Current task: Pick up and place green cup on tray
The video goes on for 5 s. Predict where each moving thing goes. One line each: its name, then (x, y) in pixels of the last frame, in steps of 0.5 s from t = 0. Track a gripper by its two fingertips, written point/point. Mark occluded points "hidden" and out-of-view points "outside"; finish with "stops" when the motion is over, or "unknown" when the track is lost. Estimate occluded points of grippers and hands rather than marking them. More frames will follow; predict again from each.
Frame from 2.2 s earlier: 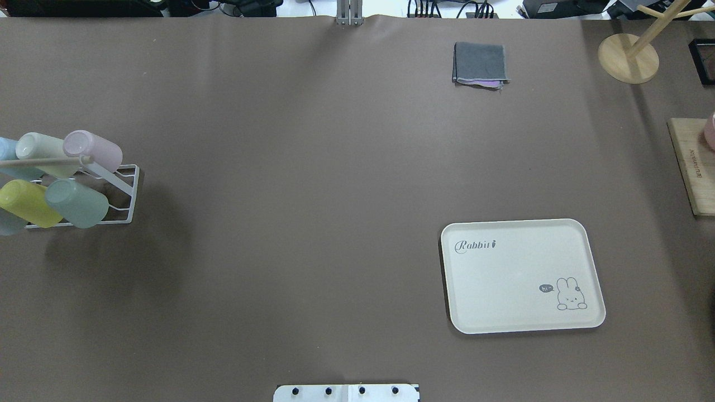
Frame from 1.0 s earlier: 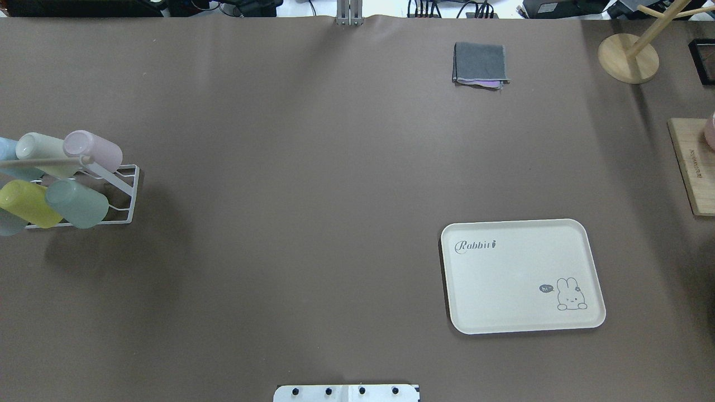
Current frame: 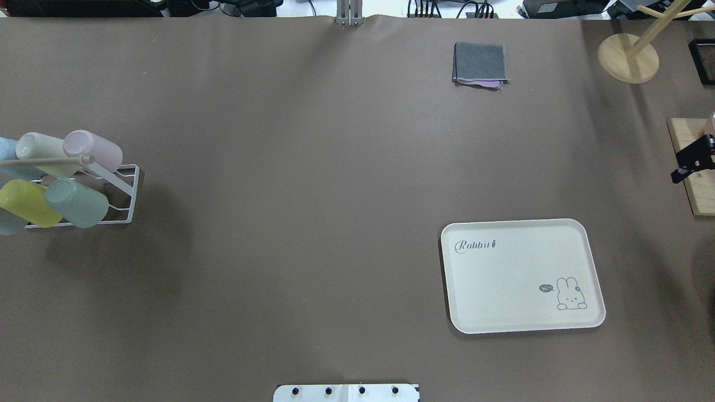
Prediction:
robot's left gripper: outside outside outside outside outside outside outside outside outside outside/(19, 224) (32, 261)/(73, 262)
robot's right gripper: (676, 180)/outside (622, 207)/(668, 211) (597, 231)/(640, 231) (583, 239)/(623, 237) (579, 248)/(615, 246) (581, 253)/(607, 251) (583, 255)/(602, 254) (583, 256)/(600, 255) (587, 256)/(594, 256) stops

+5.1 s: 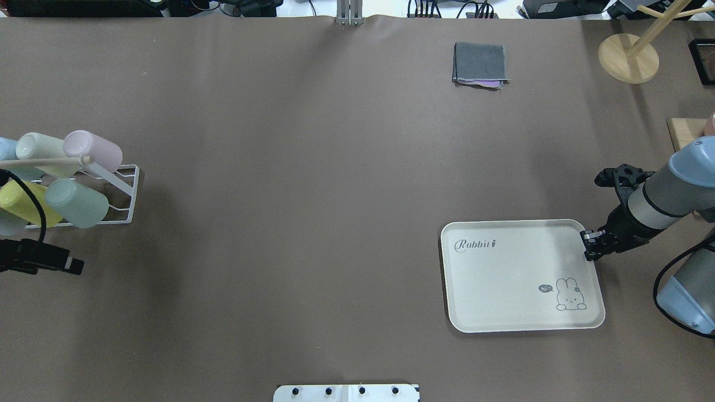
white rabbit tray: (522, 276) (514, 278) (514, 274) (491, 256) (468, 238) (429, 233) (379, 238) (335, 246) (311, 250) (302, 258) (301, 255)
robot's left gripper: (40, 269)/(80, 269) (76, 307)/(120, 308) (78, 317)/(122, 330) (67, 279)/(100, 317) (52, 254)/(69, 303) (57, 245)/(54, 288) (65, 236)/(38, 264) (72, 245)/(33, 260) (72, 250)/(31, 263) (72, 243)/(31, 258) (69, 242)/(28, 258)
robot's right gripper: (588, 256)/(590, 256) (582, 258)/(585, 258) (588, 255)/(590, 255) (590, 249)/(592, 249) (554, 220)/(556, 220) (502, 212)/(504, 212) (451, 218)/(453, 218) (411, 227)/(413, 227) (387, 230)/(389, 230) (377, 236)/(379, 236) (377, 235)/(379, 236)

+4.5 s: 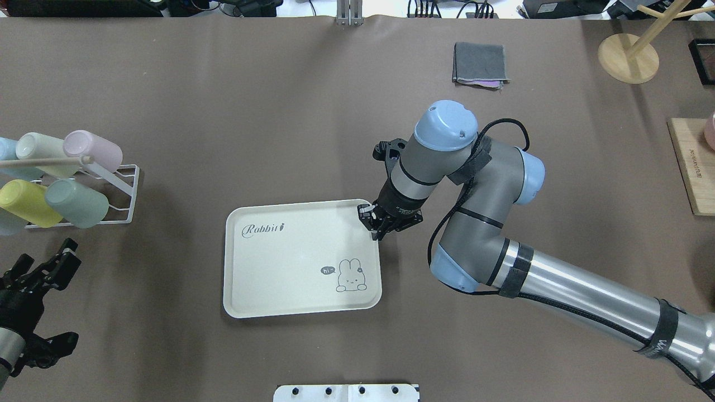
robot's left gripper: (72, 243)/(30, 257) (69, 242)/(28, 258) (85, 249)/(44, 262) (94, 245)/(48, 252) (91, 241)/(44, 247) (85, 235)/(39, 243) (83, 237)/(39, 247) (89, 234)/(46, 245) (101, 231)/(57, 240) (98, 228)/(52, 235) (99, 226)/(54, 233)
robot's right gripper: (377, 236)/(379, 236) (377, 235)/(379, 235) (377, 234)/(379, 234) (377, 234)/(385, 234) (382, 208)/(419, 214) (429, 191)/(467, 198) (498, 199)/(534, 203) (551, 199)/(587, 200) (576, 188)/(611, 186) (624, 181)/(662, 176) (694, 173)/outside

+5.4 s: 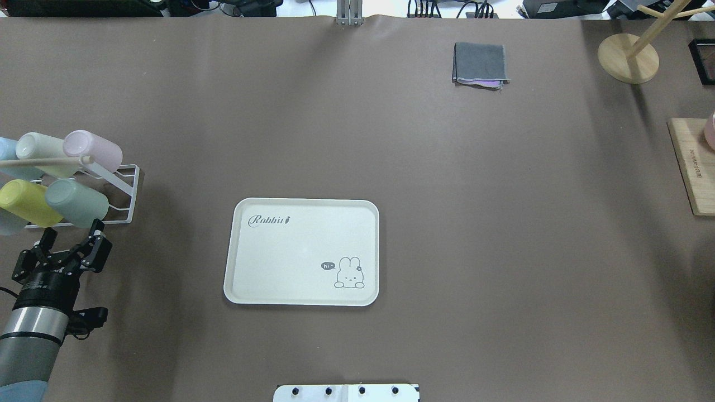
robot's left gripper: (99, 222)/(54, 230) (97, 218)/(53, 227) (100, 215)/(56, 224) (100, 210)/(56, 220) (102, 209)/(58, 218) (105, 205)/(62, 215) (105, 202)/(61, 211) (102, 199)/(58, 209) (100, 196)/(56, 206) (102, 195)/(62, 204) (101, 194)/(66, 202)

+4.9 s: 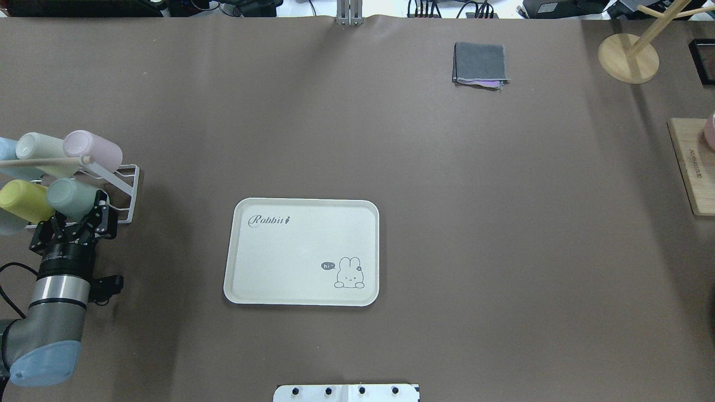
green cup: (78, 202) (80, 200) (84, 197) (85, 194) (82, 189) (77, 182) (72, 174) (69, 166) (65, 157) stops
robot's left gripper: (101, 194)/(66, 202) (103, 193)/(71, 201) (107, 192)/(75, 199) (108, 189)/(75, 194) (107, 184)/(73, 188) (103, 177)/(69, 181) (100, 169)/(66, 175) (98, 162)/(64, 167) (93, 150)/(61, 157) (92, 146)/(71, 158) (86, 142)/(82, 161)

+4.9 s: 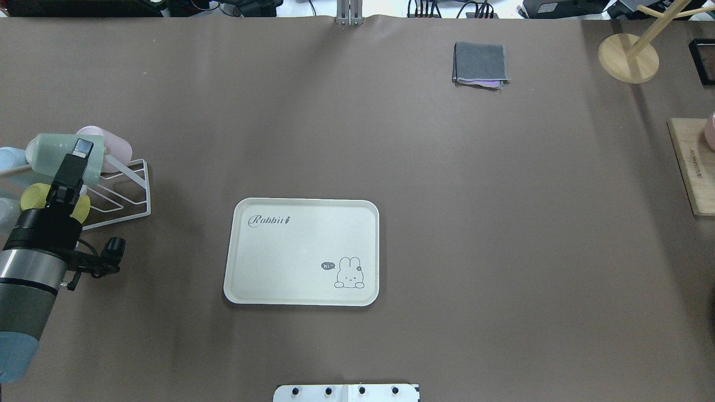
green cup: (67, 157) (79, 162) (105, 173) (140, 189) (188, 189) (230, 189) (256, 193) (261, 197) (263, 203) (268, 205) (273, 207)
robot's left gripper: (87, 143)/(81, 161) (86, 143)/(99, 166) (98, 156)/(124, 180) (127, 173)/(158, 194) (187, 174)/(218, 192) (215, 178)/(246, 192) (245, 181)/(275, 191) (249, 187)/(278, 194) (251, 196)/(280, 201) (256, 201)/(285, 206) (260, 201)/(294, 208)

